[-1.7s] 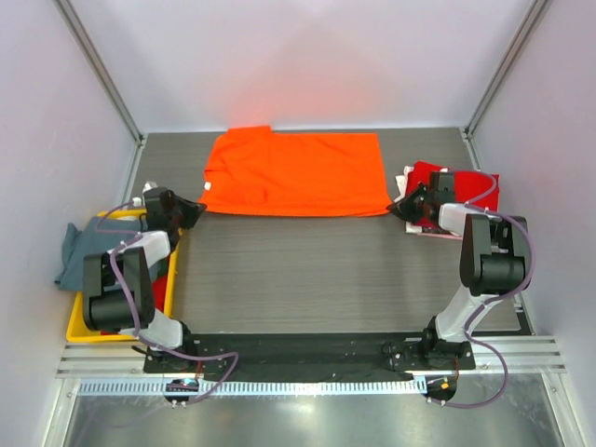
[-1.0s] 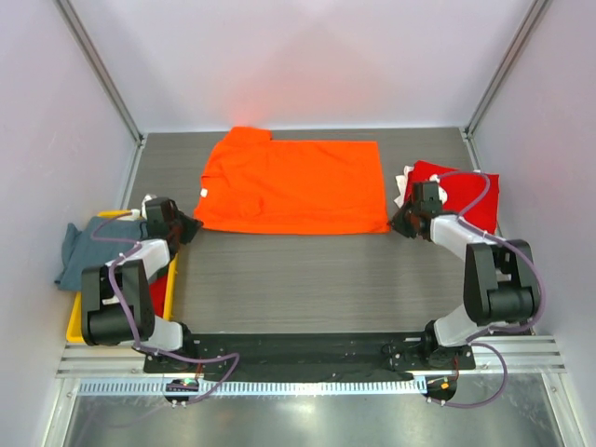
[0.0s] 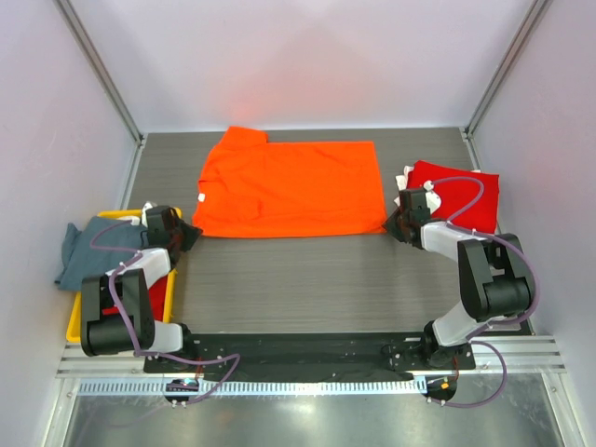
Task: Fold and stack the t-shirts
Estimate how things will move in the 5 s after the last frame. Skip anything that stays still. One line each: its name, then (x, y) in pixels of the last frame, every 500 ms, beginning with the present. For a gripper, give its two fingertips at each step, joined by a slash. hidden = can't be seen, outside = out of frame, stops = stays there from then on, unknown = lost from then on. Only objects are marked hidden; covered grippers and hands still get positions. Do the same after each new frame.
orange t-shirt: (291, 186) (293, 200) (296, 212) (297, 221) stops
robot's left gripper: (199, 230)/(199, 230) (197, 238)/(198, 238) (200, 263)/(200, 263) (194, 278)/(206, 252) (183, 208)/(200, 185) (197, 173)/(215, 157) (208, 163)/(224, 149) (219, 167)/(234, 156) (223, 165)/(234, 158) (238, 161)/(239, 161) (234, 167)/(234, 167)
robot's right gripper: (385, 225)/(390, 230) (391, 232)/(392, 233) (400, 258)/(400, 258) (403, 248)/(414, 258) (393, 196)/(407, 203) (374, 167)/(387, 173) (379, 169)/(392, 175) (379, 172)/(381, 173) stops

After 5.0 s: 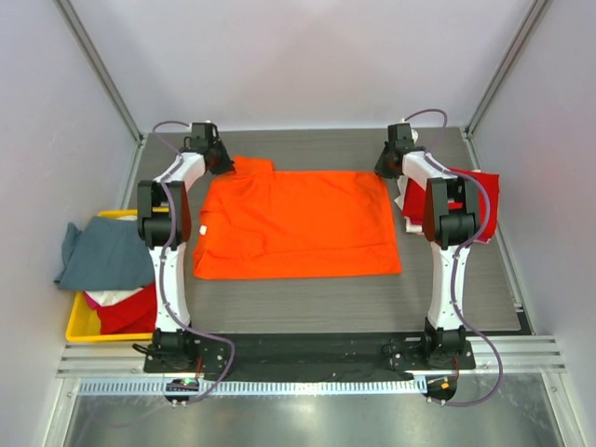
orange t-shirt: (296, 222) (296, 219) (296, 222) (297, 227) (298, 233) (299, 238) stops
robot's left gripper: (234, 167)/(234, 167) (233, 154)/(233, 154) (232, 168)/(232, 168) (220, 177)/(220, 177) (215, 195)/(215, 195) (210, 208)/(210, 208) (213, 224)/(213, 224) (208, 222)/(215, 217) (219, 206)/(227, 201) (226, 214)/(234, 209) (224, 211)/(233, 205)
robot's right gripper: (377, 174)/(378, 174) (377, 170)/(378, 170) (382, 176)/(382, 177) (389, 184)/(390, 184) (393, 191)/(394, 191) (394, 195)/(395, 196) (396, 207)/(398, 208) (390, 197)/(400, 203) (382, 209)/(385, 210) (383, 227)/(386, 228) (336, 212)/(339, 213)

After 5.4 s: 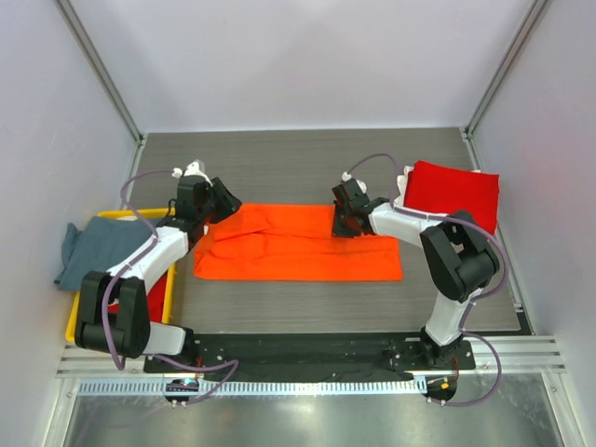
robot's left gripper: (231, 207)/(241, 202) (287, 211)/(296, 210) (306, 224)/(307, 224) (300, 240)/(300, 240) (297, 233)/(297, 233) (227, 204)/(228, 204) (217, 204)/(217, 204) (211, 209)/(211, 209) (209, 211)/(209, 210) (211, 210)/(211, 210) (218, 217)/(218, 217)
robot's right gripper: (334, 234)/(336, 234) (342, 232)/(343, 232) (377, 229)/(377, 229) (384, 241)/(385, 241) (351, 220)/(356, 221) (279, 214)/(293, 215) (254, 220)/(267, 221) (260, 225)/(262, 225) (265, 241)/(276, 240) (242, 206)/(257, 203) (232, 226)/(245, 221)

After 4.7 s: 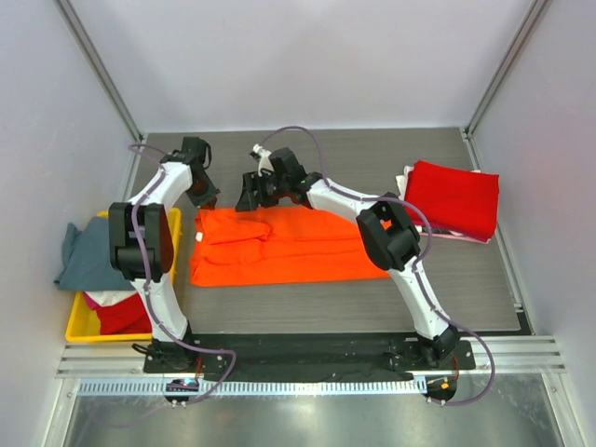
robot's left gripper: (213, 208)/(213, 208) (219, 224)/(219, 224) (218, 222)/(218, 222) (217, 222)/(217, 222) (226, 238)/(227, 237) (232, 253)/(232, 253) (220, 248)/(220, 248) (213, 246)/(214, 245) (212, 243)/(213, 243) (221, 247)/(221, 247) (228, 241)/(228, 241)
robot's right gripper: (236, 211)/(250, 207) (231, 232)/(242, 227) (241, 259)/(250, 251) (245, 234)/(250, 231) (259, 234)/(260, 234) (270, 245)/(271, 244) (263, 235)/(264, 235) (264, 248)/(265, 248) (280, 232)/(280, 232) (351, 245)/(352, 245) (370, 260)/(371, 260)

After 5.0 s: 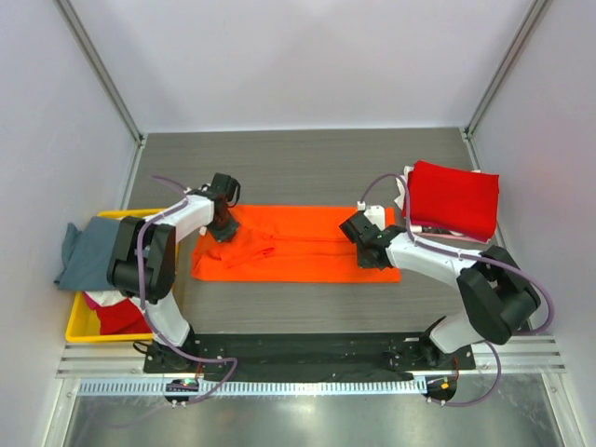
robot's left gripper: (228, 240)/(229, 239) (239, 211)/(239, 211) (303, 182)/(304, 182) (298, 170)/(306, 167) (254, 195)/(270, 189) (235, 244)/(251, 239) (232, 259)/(247, 254) (244, 265)/(259, 261) (259, 273)/(277, 272) (251, 304)/(267, 301) (255, 313)/(267, 310)
robot's right gripper: (371, 261)/(371, 261) (350, 279)/(350, 279) (276, 302)/(282, 300) (338, 258)/(354, 260) (343, 221)/(359, 226) (337, 200)/(350, 206) (344, 177)/(345, 177) (337, 172)/(348, 177) (327, 206)/(338, 208) (342, 296)/(353, 298) (340, 316)/(350, 318)

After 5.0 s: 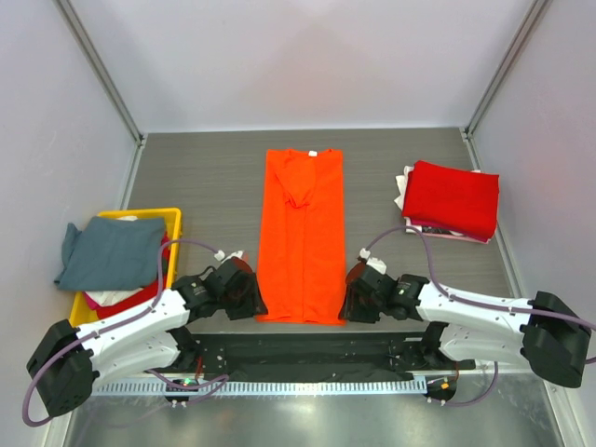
orange t-shirt: (302, 237) (302, 237) (302, 237) (302, 237) (302, 226) (303, 212) (302, 205) (301, 200) stops
robot's left gripper: (254, 313)/(267, 310) (254, 312)/(265, 310) (252, 314)/(262, 311) (259, 314)/(262, 313) (261, 300)/(261, 300) (263, 248)/(263, 248) (260, 213)/(260, 213) (262, 199)/(262, 199) (260, 202)/(264, 199) (250, 204)/(265, 190) (246, 239)/(259, 228)
robot's right gripper: (340, 316)/(350, 318) (340, 316)/(348, 318) (340, 316)/(344, 317) (341, 316)/(342, 317) (341, 305)/(341, 305) (348, 249)/(349, 249) (346, 217)/(347, 217) (343, 205)/(343, 206) (339, 197)/(347, 200) (343, 201)/(359, 207) (341, 235)/(352, 240)

